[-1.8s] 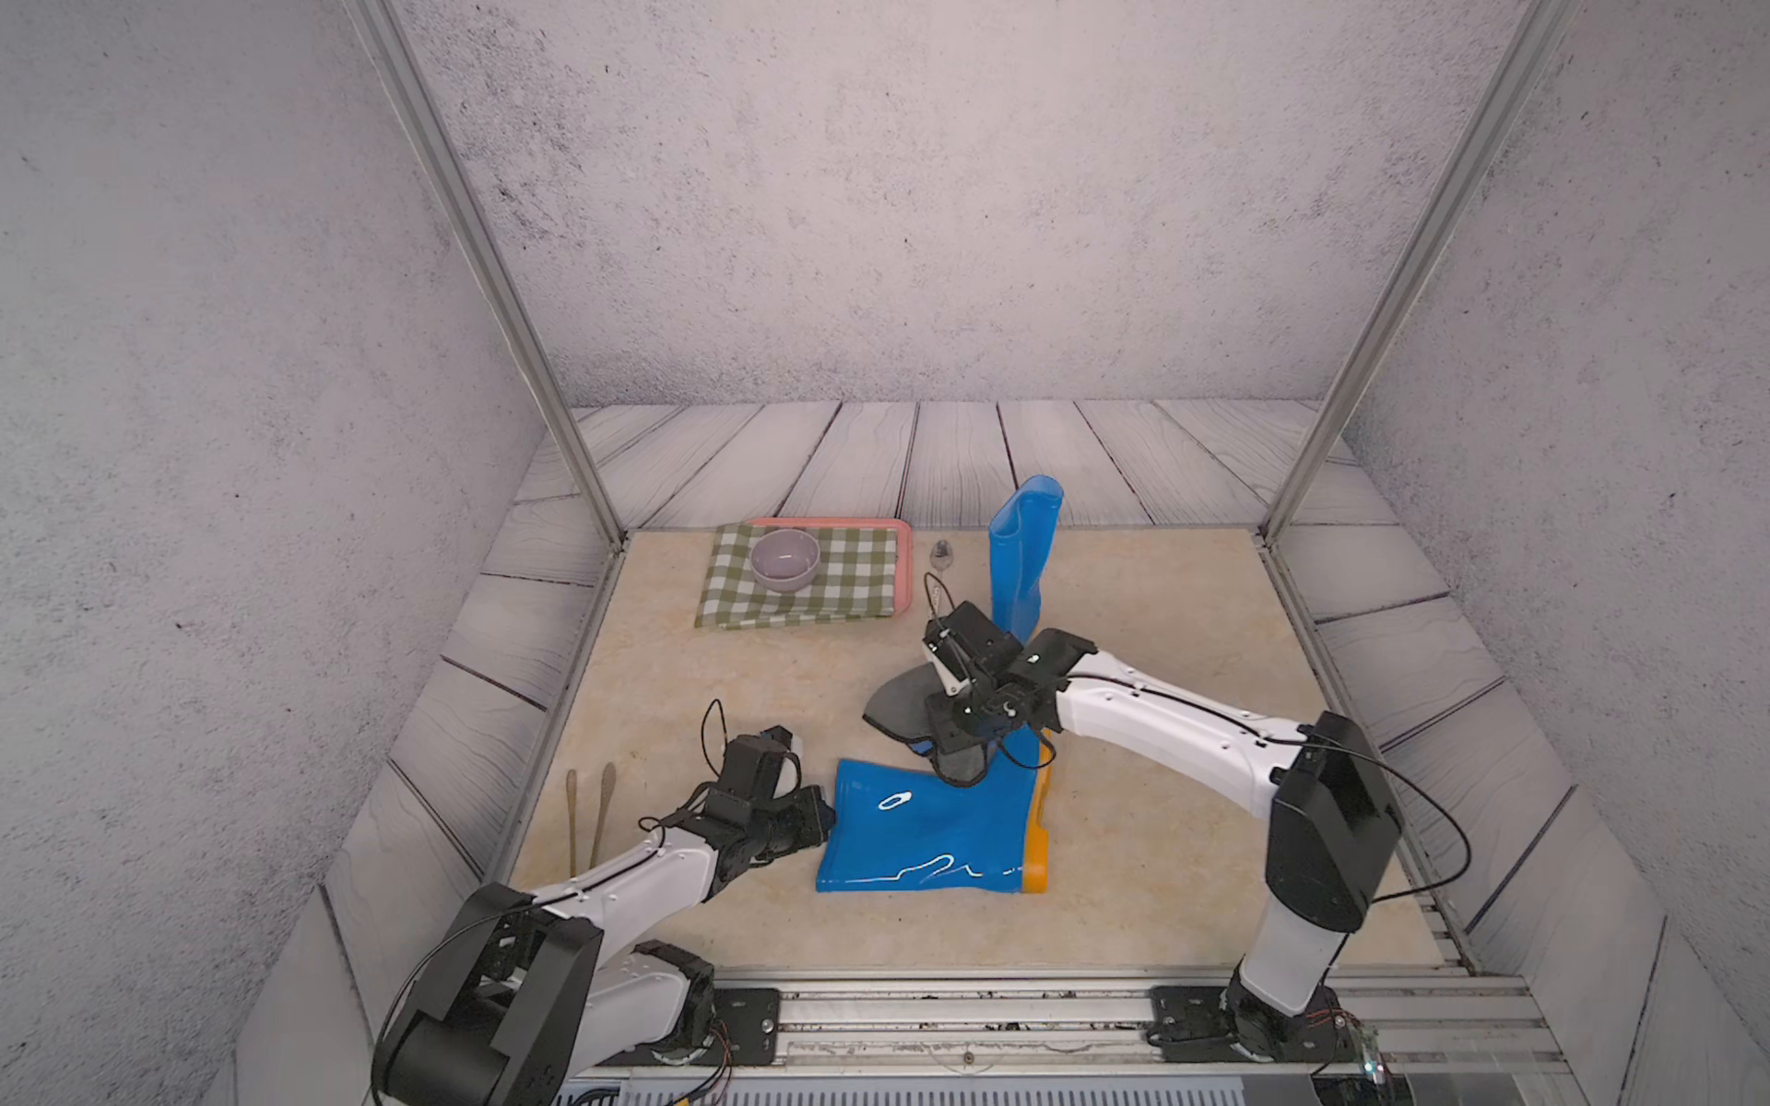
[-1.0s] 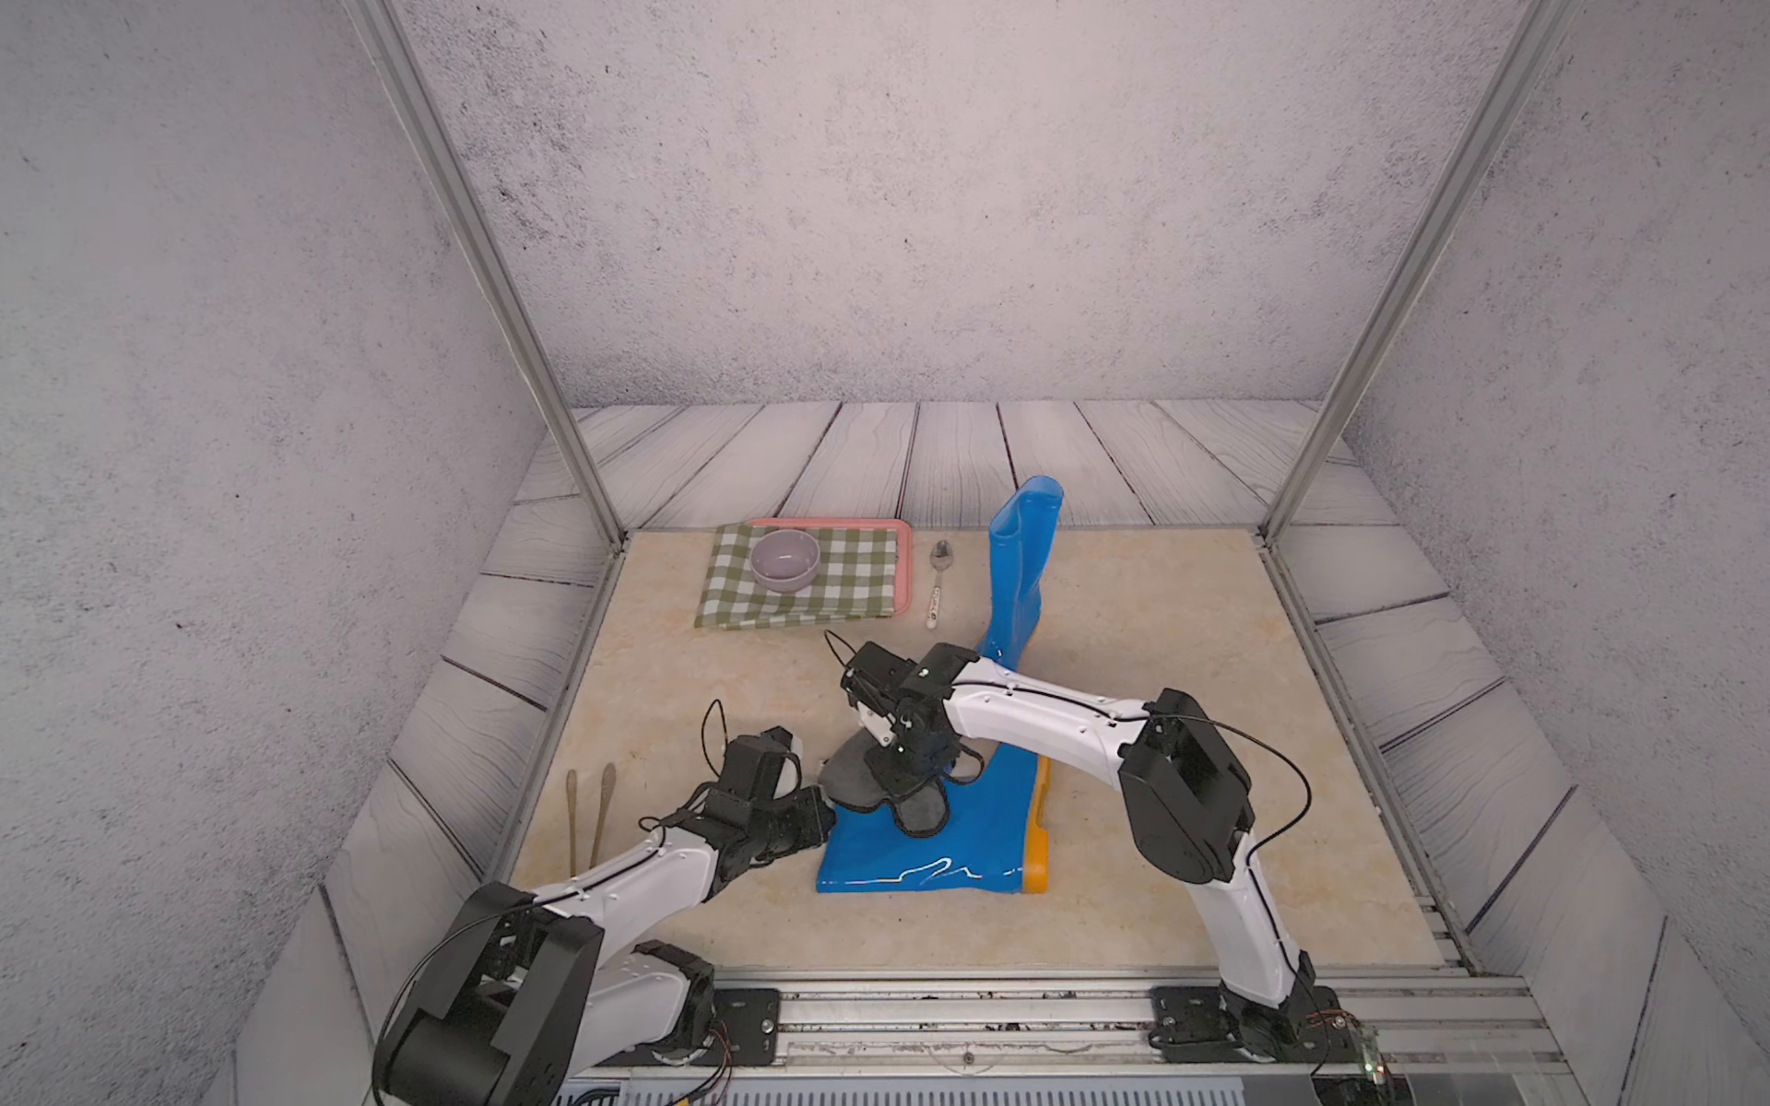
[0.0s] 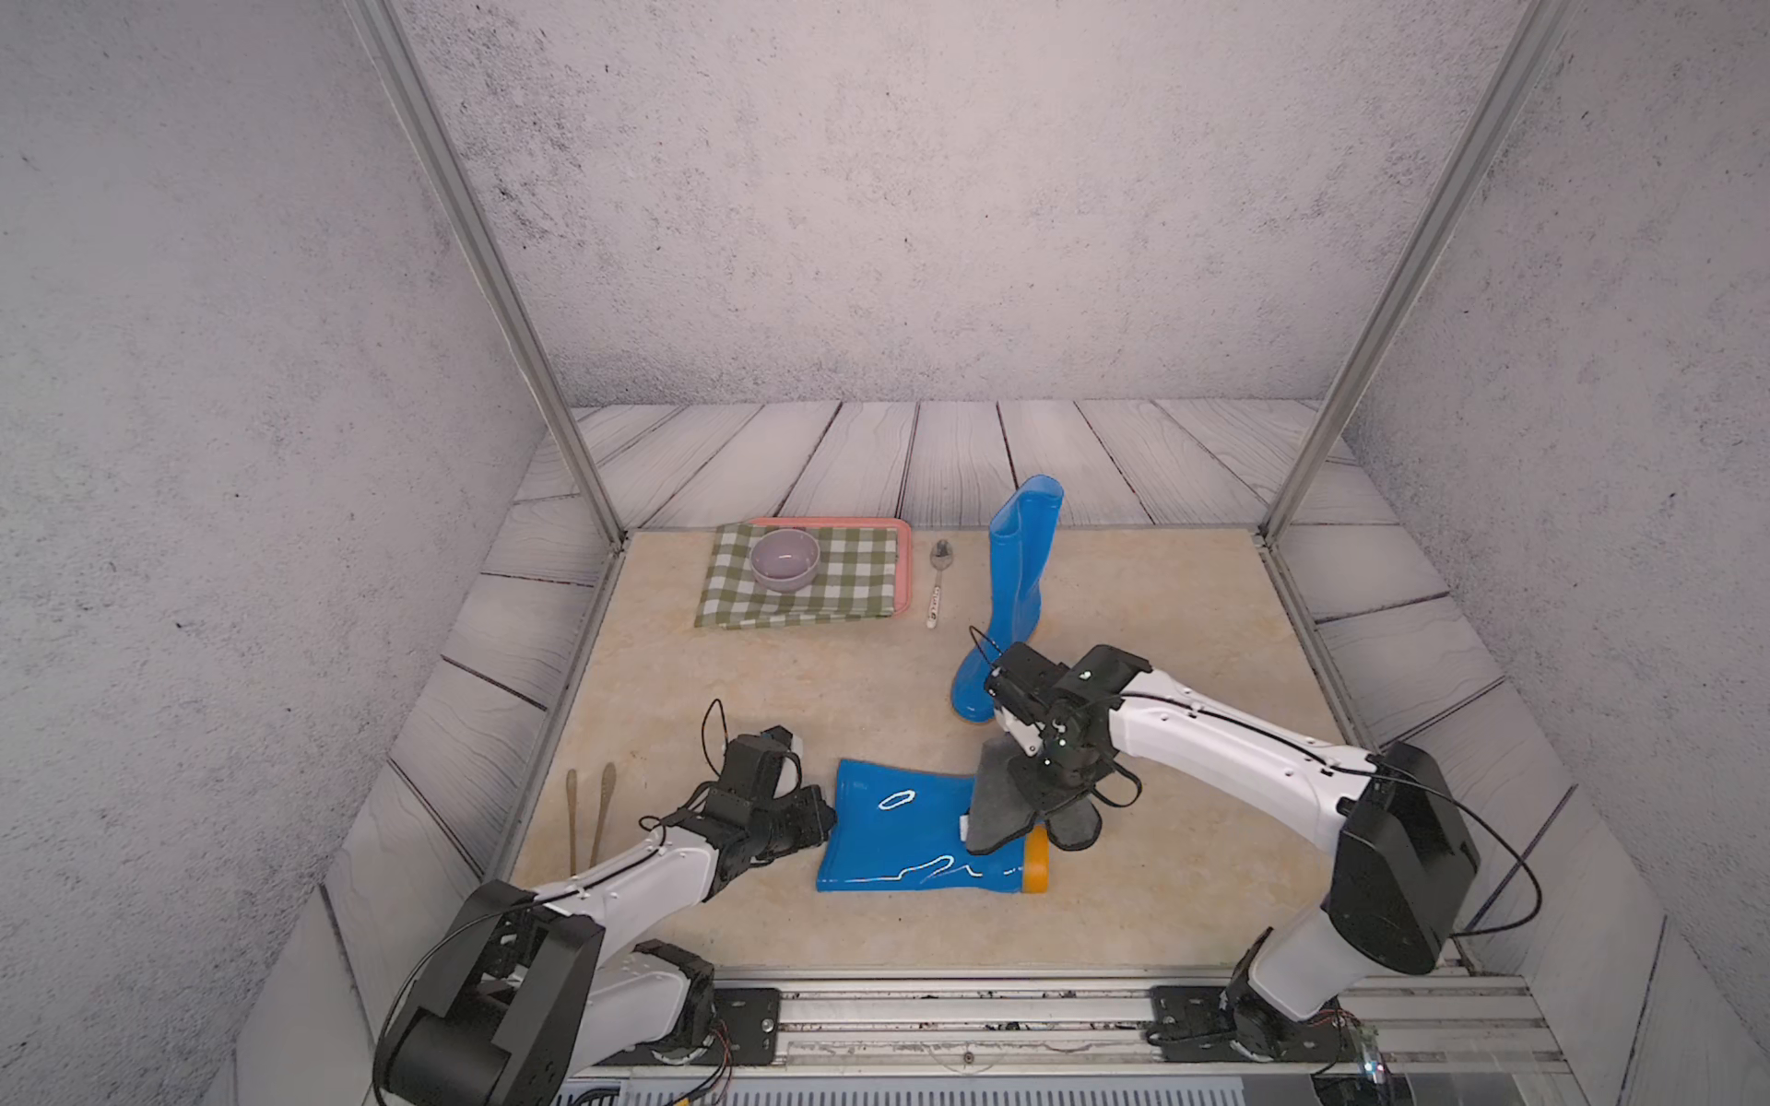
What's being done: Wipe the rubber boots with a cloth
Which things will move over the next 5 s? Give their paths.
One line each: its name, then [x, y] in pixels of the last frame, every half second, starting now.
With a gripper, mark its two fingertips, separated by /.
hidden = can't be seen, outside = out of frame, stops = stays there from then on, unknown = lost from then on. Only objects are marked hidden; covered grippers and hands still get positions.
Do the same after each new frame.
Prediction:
blue rubber boot with orange sole: [951, 816] [951, 816] [951, 816] [971, 829] [971, 829] [975, 829] [988, 827] stops
grey and blue cloth: [1032, 799] [965, 760] [882, 807] [932, 849] [1006, 851] [1033, 845] [1037, 833] [974, 838] [989, 861] [1041, 882] [1040, 873]
robot's left gripper: [833, 817]/[834, 817] [833, 817]/[834, 817] [833, 817]/[834, 817] [833, 816]/[834, 816] [836, 816]/[837, 816] [833, 819]/[859, 812] [865, 809]/[872, 806] stops
robot's right gripper: [1047, 800]/[1052, 797] [979, 770]/[983, 767] [889, 816]/[892, 812] [952, 849]/[955, 845] [1031, 847]/[1035, 843] [1057, 839]/[1061, 836] [1056, 831]/[1060, 828] [992, 827]/[996, 824] [967, 867]/[970, 862] [1049, 893]/[1053, 889] [1091, 888]/[1095, 885]

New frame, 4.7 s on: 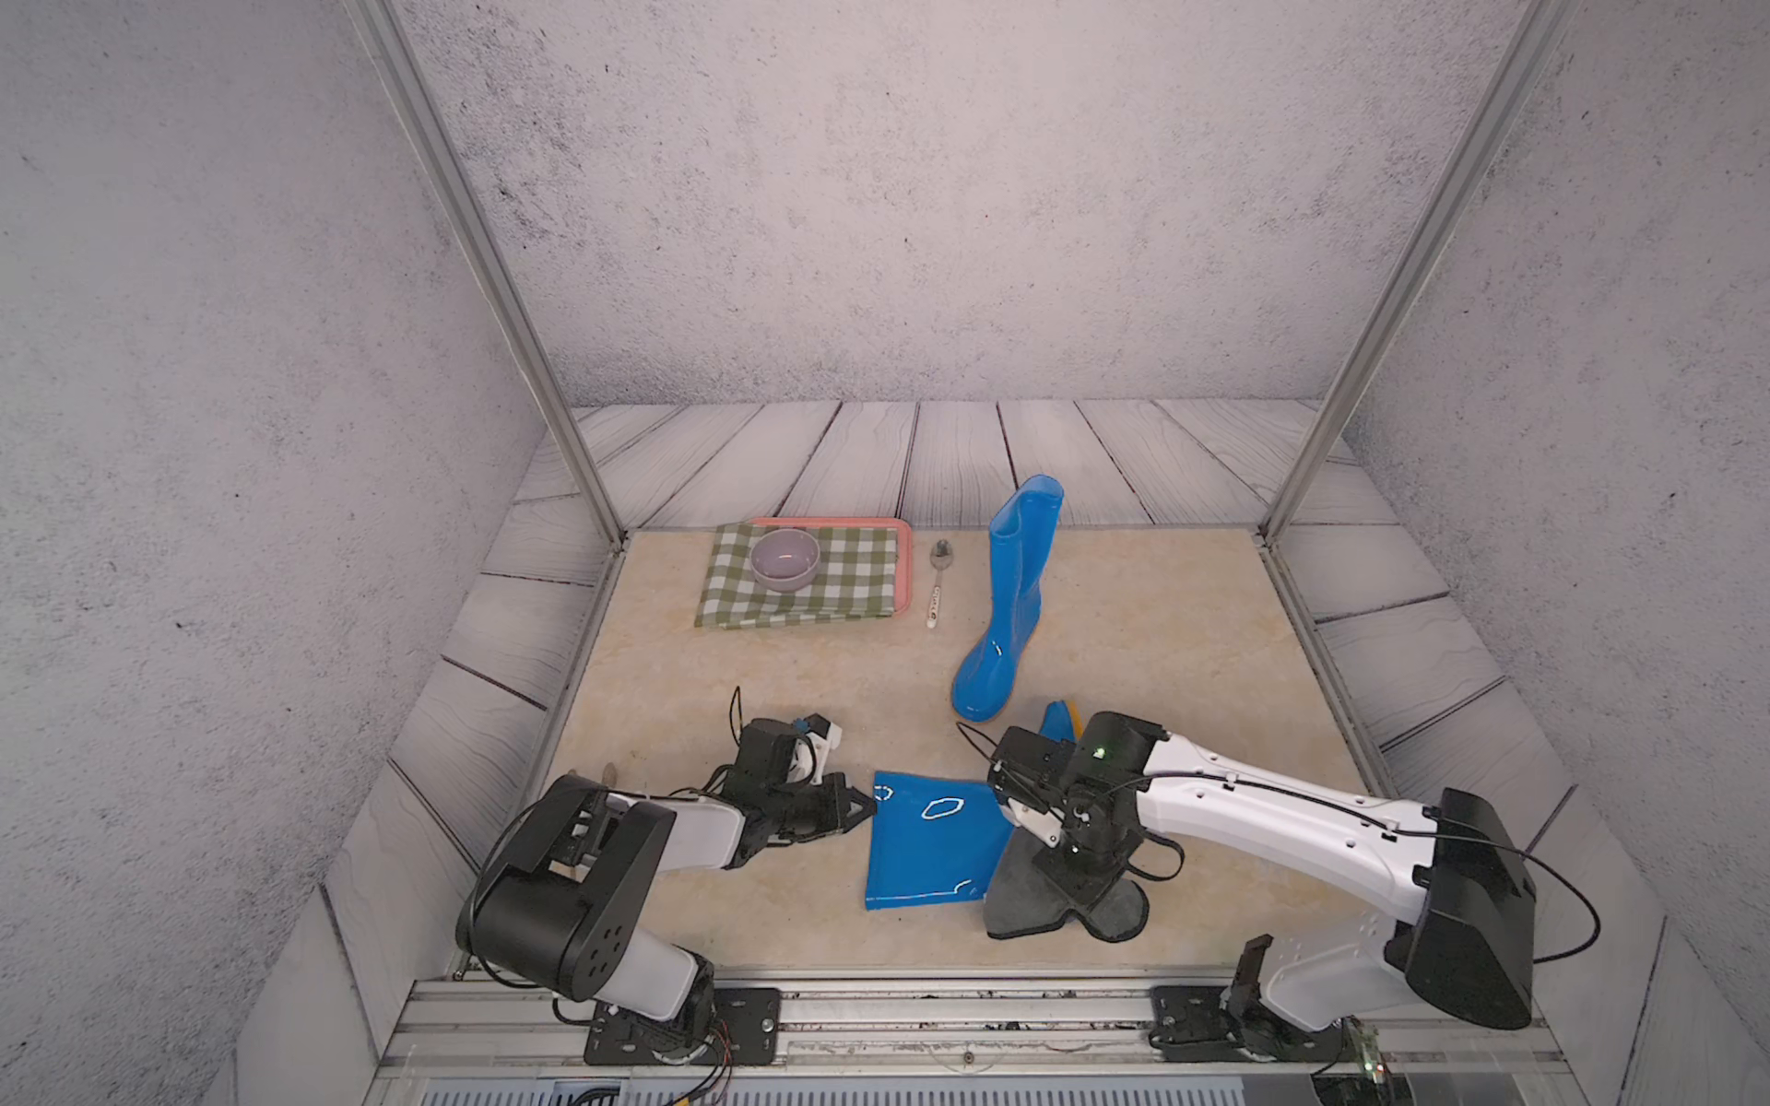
grey and blue cloth: [1062, 890] [1025, 861] [987, 832] [965, 874] [979, 904] [1042, 904] [1051, 880] [1005, 858] [1012, 834] [1029, 782] [1034, 727]
robot's right gripper: [1080, 891]/[1083, 886] [1090, 887]/[1094, 883] [1003, 836]/[1006, 832] [940, 879]/[942, 874] [1000, 915]/[1002, 910] [1070, 900]/[1074, 896] [1080, 874]/[1085, 871] [1019, 863]/[1023, 860] [1031, 830]/[1035, 827] [1048, 775]/[1052, 773] [1048, 713]/[1052, 711]

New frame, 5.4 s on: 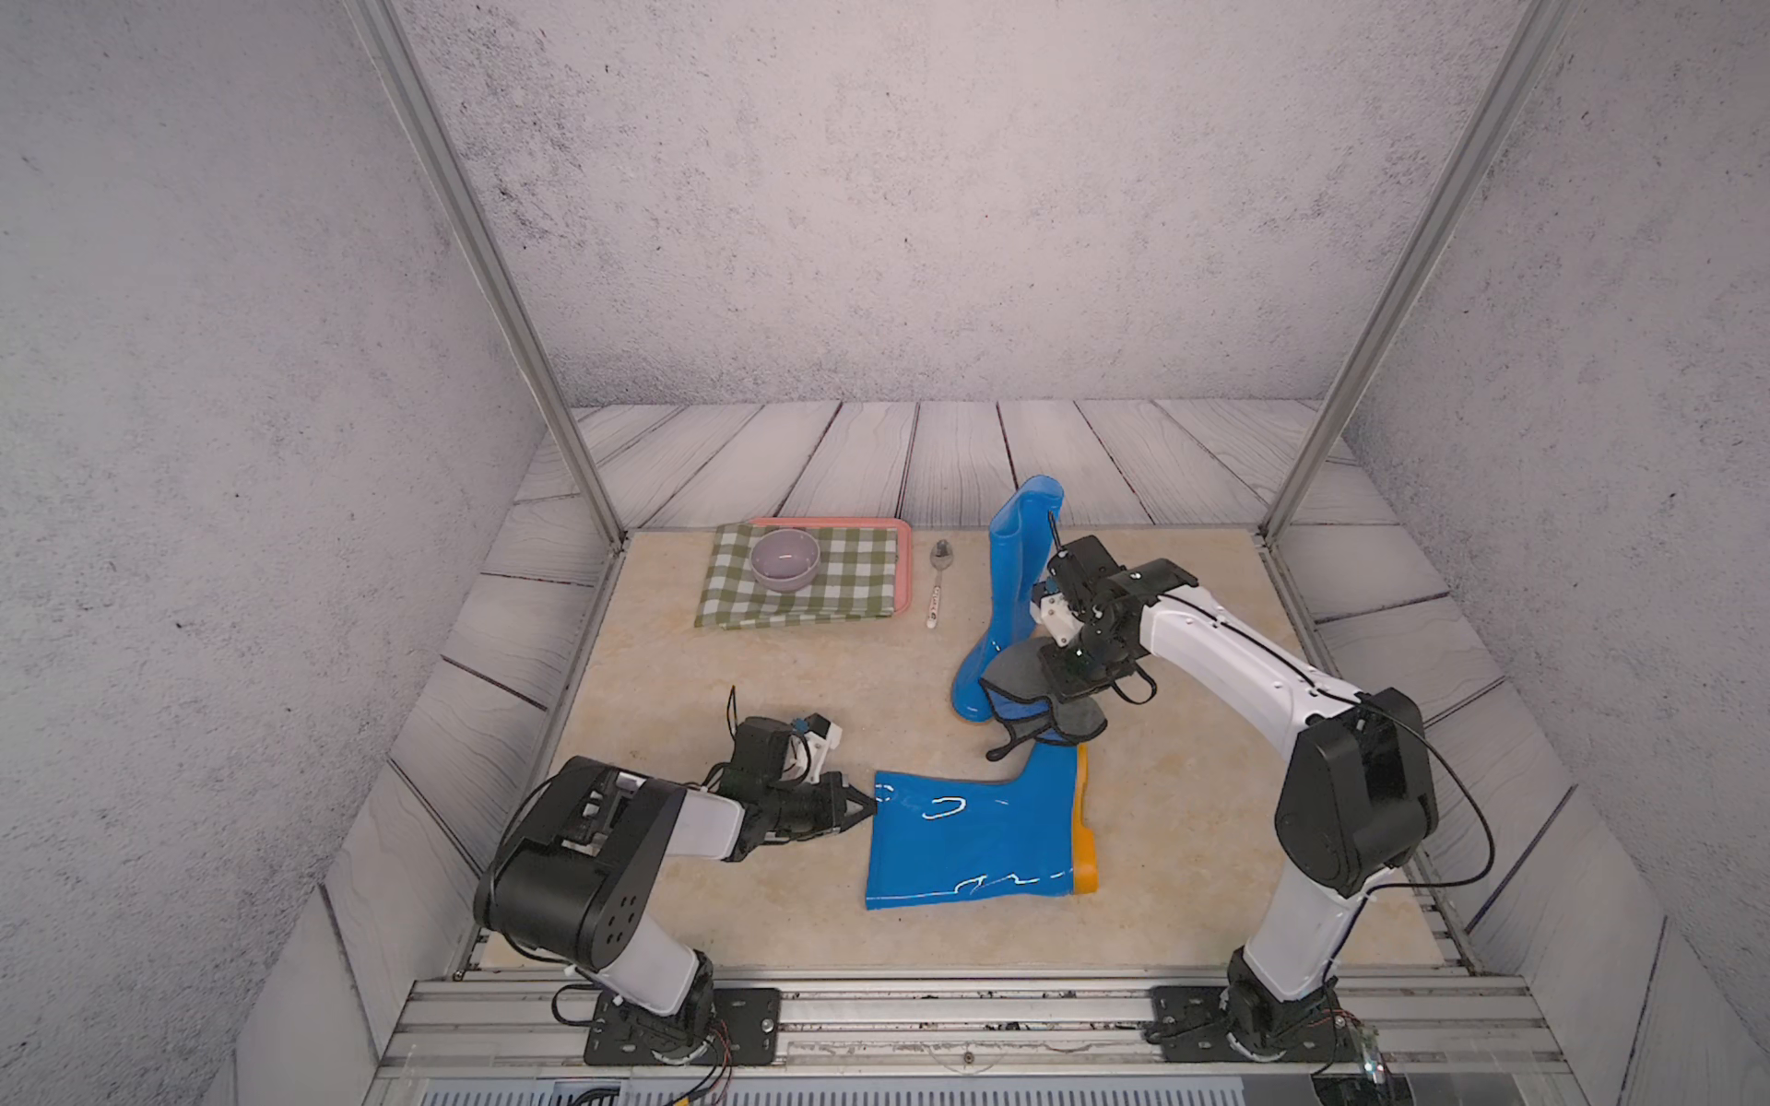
grey and blue cloth: [1043, 694] [1057, 672] [1023, 722] [974, 749] [966, 744] [1011, 721] [1046, 724] [1052, 766] [1046, 816] [1037, 860] [1087, 755]
robot's right gripper: [1059, 691]/[1063, 690] [1071, 676]/[1075, 674] [1035, 728]/[1039, 725] [978, 771]/[982, 768] [908, 752]/[911, 749] [970, 751]/[973, 748] [1066, 729]/[1070, 726] [1074, 773]/[1078, 770] [1064, 824]/[1068, 821] [1056, 872]/[1060, 870] [1110, 765]/[1115, 765]

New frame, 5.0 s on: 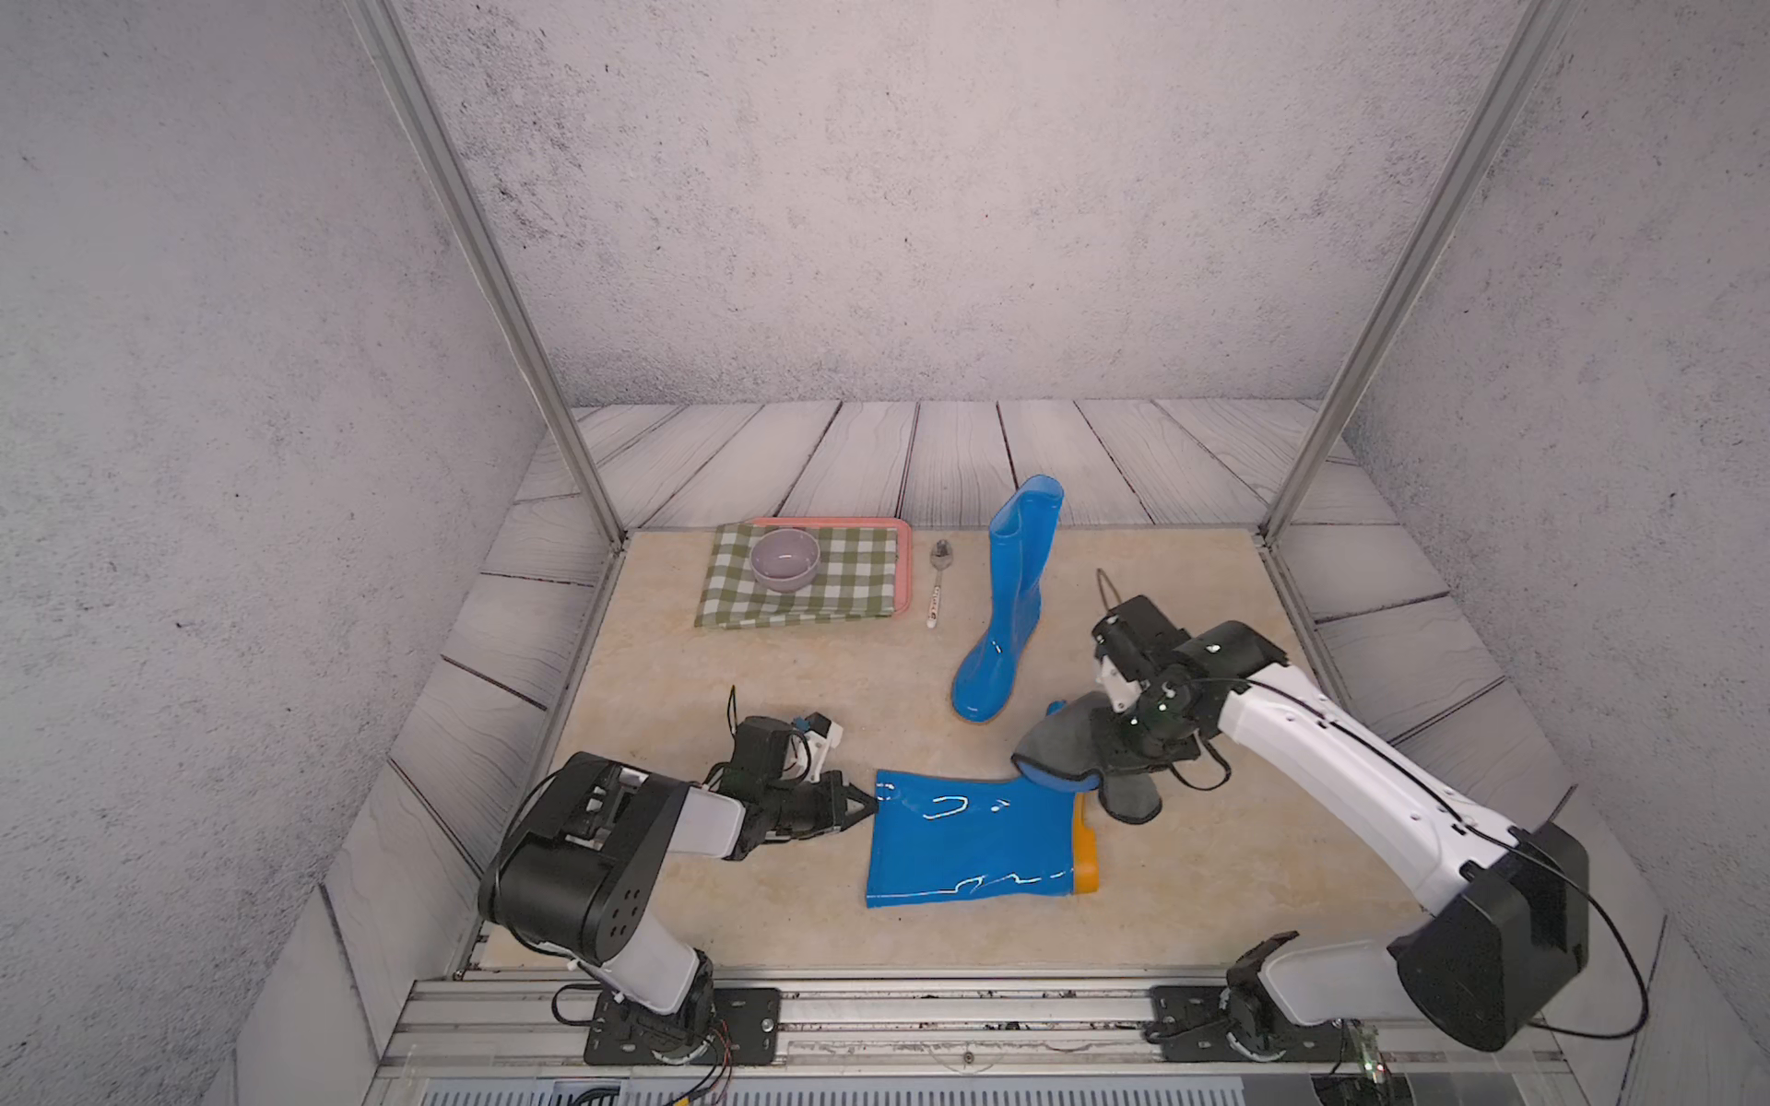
blue rubber boot with orange sole: [996, 824] [996, 824] [996, 824] [996, 824] [996, 824] [979, 780] [979, 738] [997, 740] [1012, 741] stops
grey and blue cloth: [1087, 755] [1181, 748] [1191, 757] [1203, 763] [1175, 774] stops
robot's left gripper: [877, 806]/[877, 806] [875, 802]/[876, 802] [873, 801]/[879, 800] [887, 796]/[897, 793] [904, 794]/[905, 794] [921, 722]/[921, 722] [967, 669]/[968, 669] [1007, 675]/[1008, 676] [1012, 668]/[1032, 674] [1016, 652]/[1037, 659] [1020, 653]/[1039, 660]
robot's right gripper: [1110, 765]/[1115, 765] [1201, 767]/[1210, 772] [1204, 700]/[1251, 722] [1220, 711]/[1279, 732] [1216, 701]/[1294, 737] [1178, 714]/[1246, 738] [1169, 714]/[1231, 732] [1154, 738]/[1214, 746] [1085, 812]/[1148, 779] [1019, 768]/[1087, 723] [982, 754]/[1045, 712]

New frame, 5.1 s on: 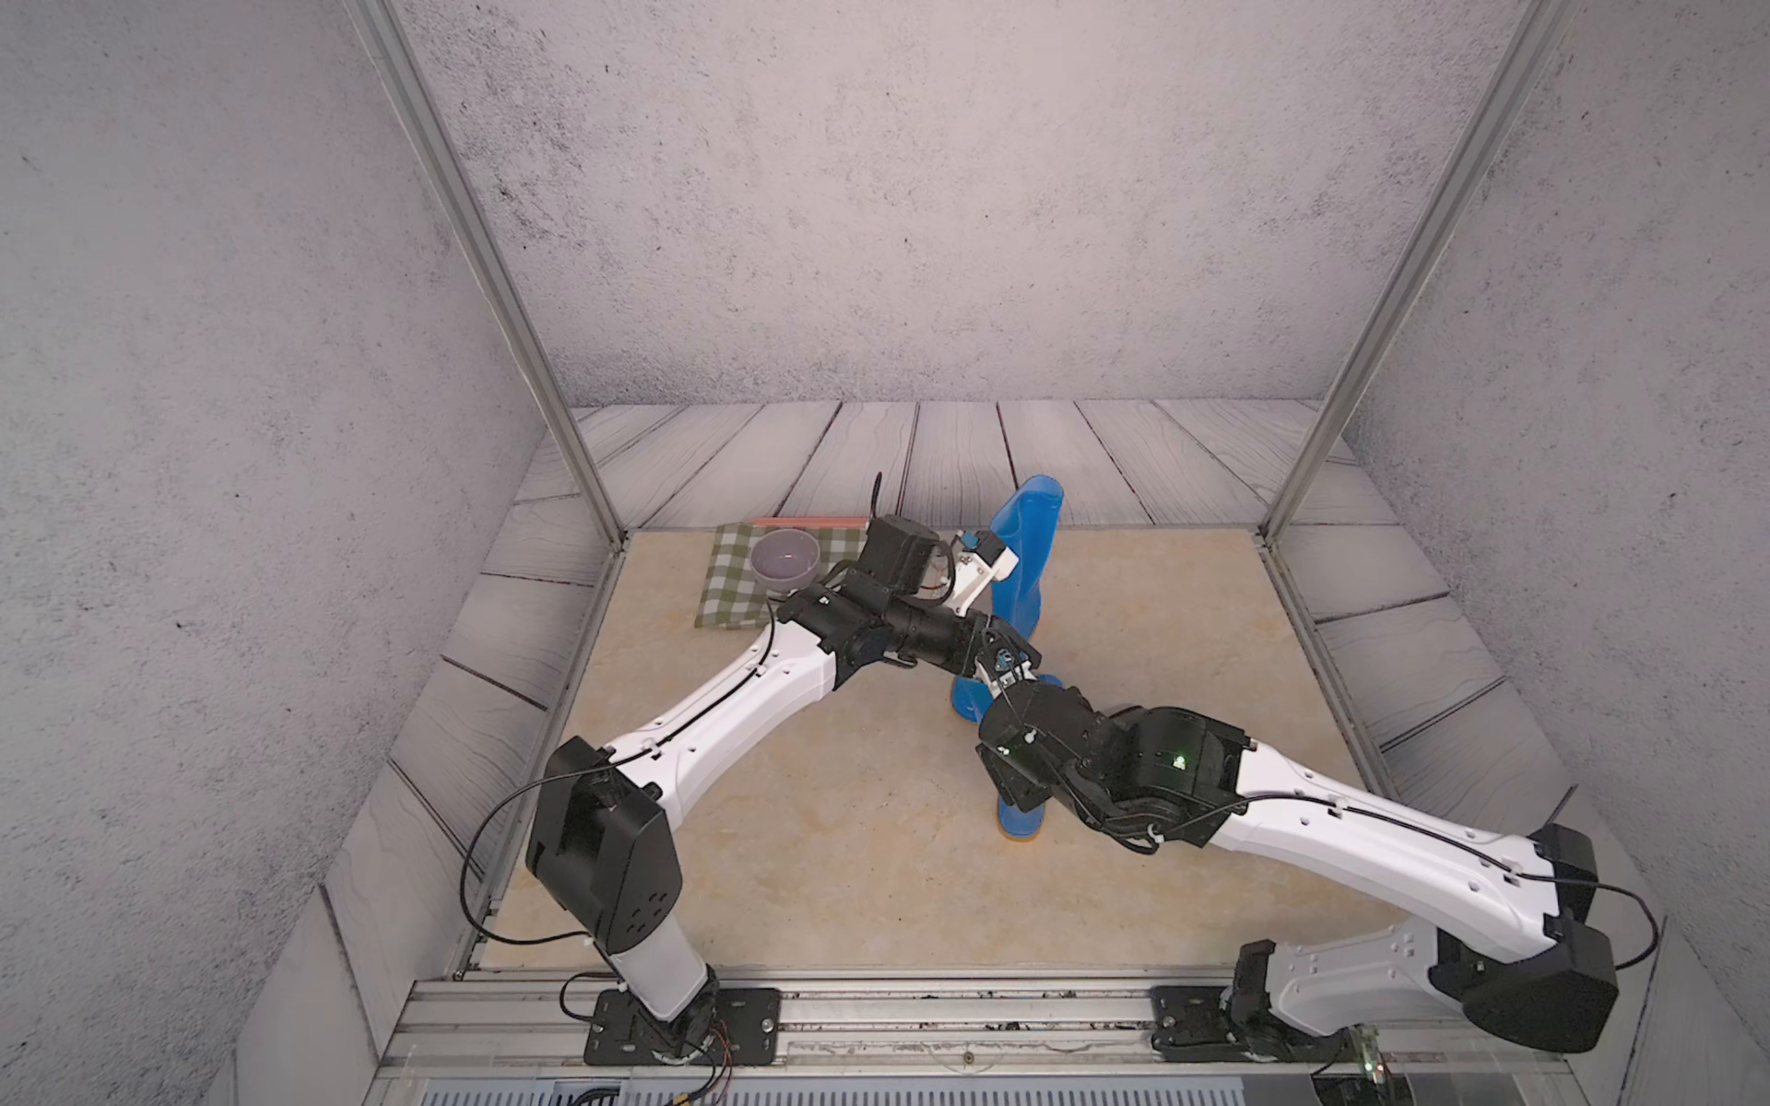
blue rubber boot with orange sole: [1015, 738] [1037, 730] [1070, 724] [1098, 697] [1079, 760] [1034, 747] [1001, 716] stops
robot's left gripper: [1020, 654]/[1040, 661] [1019, 649]/[1039, 656] [981, 643]/[1001, 649] [950, 662]/[970, 667] [943, 660]/[962, 664] [921, 664]/[939, 667] [916, 665]/[935, 665] [920, 661]/[940, 664] [915, 639]/[949, 687] [968, 621]/[995, 675] [1030, 674]/[1030, 677]
robot's right gripper: [990, 742]/[1043, 709] [1065, 730]/[1069, 728] [1116, 688]/[1119, 685] [1141, 656]/[1145, 652] [1114, 708]/[1115, 703] [1076, 695]/[1076, 691] [1055, 665]/[1054, 661] stops

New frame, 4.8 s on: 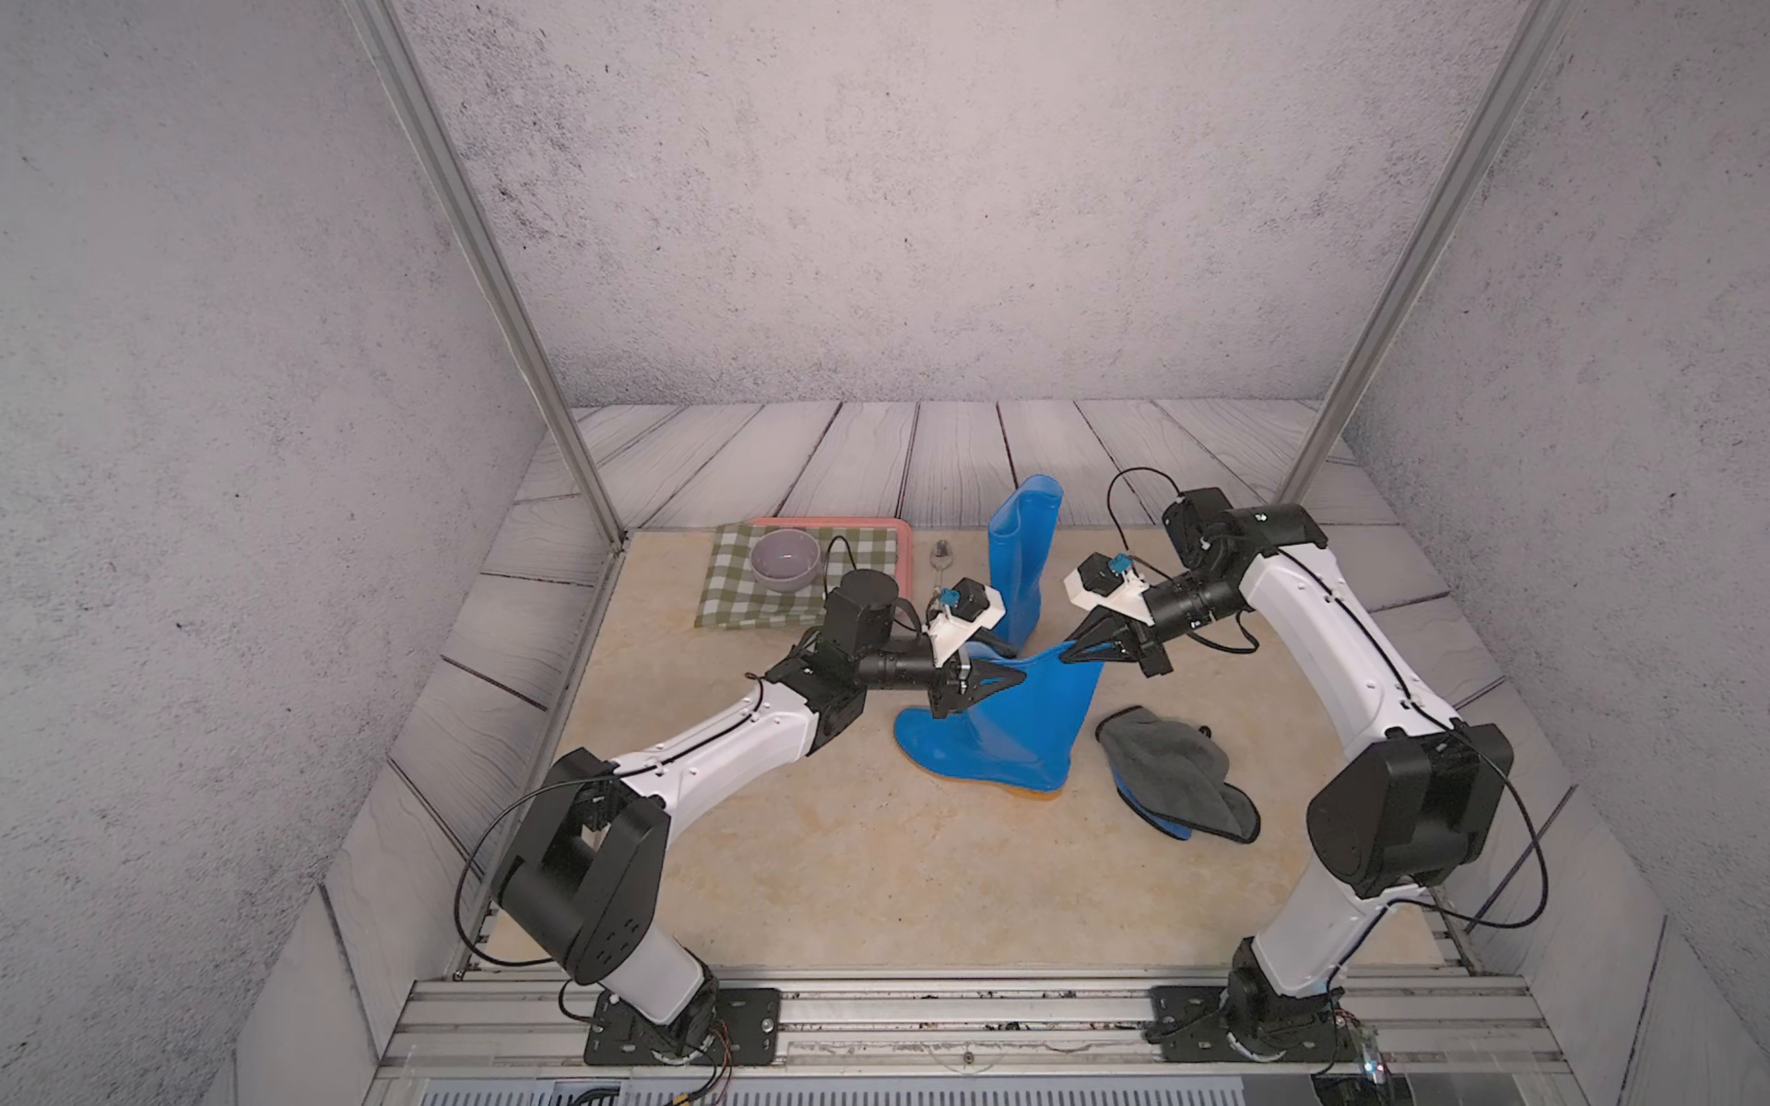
blue rubber boot with orange sole: [1004, 724] [1018, 722] [1050, 676] [1053, 660] [1060, 642] [1064, 633] [1072, 630] stops
robot's left gripper: [1018, 652]/[1025, 674] [1043, 671]/[1044, 673] [1066, 591]/[1068, 592] [1080, 571]/[1083, 571] [1076, 554]/[1079, 554] [1087, 549]/[1090, 549] [1079, 545]/[1125, 550] [1041, 559]/[1116, 569] [883, 583]/[965, 597] [703, 657]/[784, 654] [679, 685]/[753, 682]
robot's right gripper: [1059, 658]/[1058, 654] [1077, 660]/[1087, 606] [1142, 542]/[1207, 525] [1150, 547]/[1216, 547] [1158, 546]/[1224, 546] [1158, 553]/[1224, 555] [1166, 546]/[1234, 550] [1176, 551]/[1246, 556] [1169, 617]/[1238, 625] [1172, 684]/[1243, 693] [1169, 705]/[1238, 714]

